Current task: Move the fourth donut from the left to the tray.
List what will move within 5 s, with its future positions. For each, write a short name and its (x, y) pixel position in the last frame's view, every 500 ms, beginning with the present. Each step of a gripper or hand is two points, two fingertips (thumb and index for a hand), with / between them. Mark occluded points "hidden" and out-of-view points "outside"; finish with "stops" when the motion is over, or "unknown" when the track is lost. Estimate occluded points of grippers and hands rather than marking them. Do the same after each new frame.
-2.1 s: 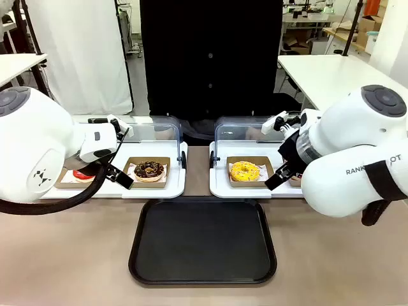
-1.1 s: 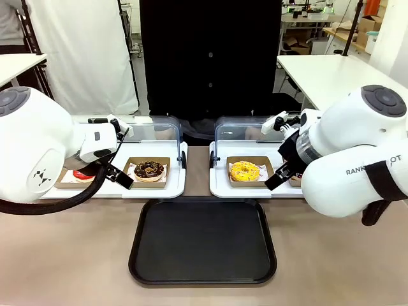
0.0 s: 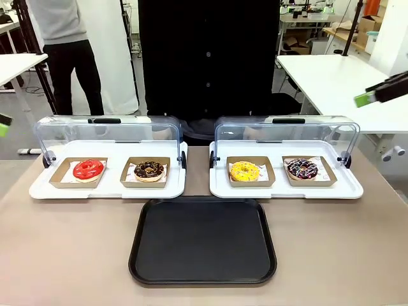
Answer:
robot's left gripper: (10, 136)/(15, 126) outside outside/(2, 122) stops
robot's right gripper: (366, 96)/(356, 103) (398, 96)/(400, 99) (397, 103)/(400, 104) (401, 103)/(405, 104) stops

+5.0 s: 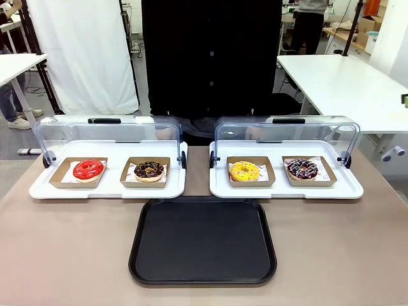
hand on the left: (172, 138)/(166, 143) (172, 138)/(166, 143) (173, 138)/(166, 143) (173, 138)/(166, 143) (164, 138)/(158, 144) (156, 138)/(150, 145) (151, 138)/(146, 145) (162, 138)/(156, 144) (170, 138)/(164, 143) stops
hand on the right: (247, 138)/(253, 144) (247, 138)/(253, 144) (251, 136)/(256, 143) (316, 84)/(315, 101) (314, 91)/(315, 108) (312, 99)/(315, 115) (311, 106)/(315, 121) stops
robot's right gripper: (401, 101)/(405, 103) (401, 101)/(405, 103) (401, 102)/(405, 103) (401, 102)/(405, 103) (401, 102)/(405, 103) (401, 102)/(405, 103) (401, 102)/(405, 103) (400, 102)/(403, 104) (372, 119)/(370, 132) (359, 158)/(363, 179) (352, 164)/(358, 189)

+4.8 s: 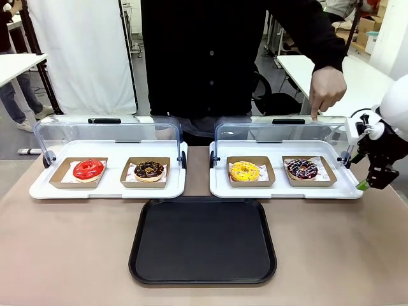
white-drizzled chocolate donut in paper box: (309, 171) (309, 171) (309, 171) (309, 171) (309, 171) (309, 171) (309, 170) (309, 169) (309, 166) (309, 166) (296, 165)
hand on the right: (312, 106)/(315, 121) (312, 106)/(315, 121) (312, 106)/(315, 121) (312, 106)/(315, 121) (312, 106)/(315, 121) (312, 106)/(315, 121) (312, 106)/(315, 121) (312, 106)/(315, 121) (312, 106)/(315, 121) (265, 105)/(267, 109) (257, 121)/(261, 127)
robot's right gripper: (353, 164)/(359, 188) (354, 166)/(359, 190) (339, 173)/(347, 196) (334, 166)/(342, 189) (329, 165)/(337, 187) (327, 168)/(335, 190) (326, 176)/(330, 188) (325, 180)/(329, 189) (327, 183)/(327, 184) (327, 183)/(327, 184) (318, 177)/(319, 178)

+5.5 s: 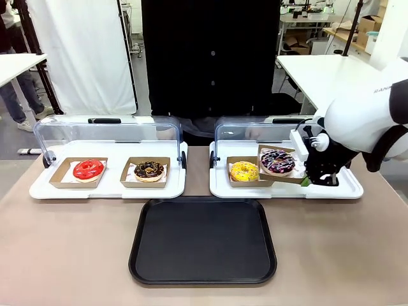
white-drizzled chocolate donut in paper box: (282, 164) (274, 166) (252, 173) (219, 189) (202, 210) (193, 224) (196, 228) stops
robot's right gripper: (303, 184)/(303, 185) (287, 189)/(287, 190) (275, 192)/(275, 192) (232, 215)/(232, 216) (216, 241)/(216, 242) (216, 246)/(216, 247) (219, 250)/(220, 251) (217, 237)/(225, 261) (218, 220)/(225, 247) (223, 208)/(232, 243) (222, 208)/(232, 244)

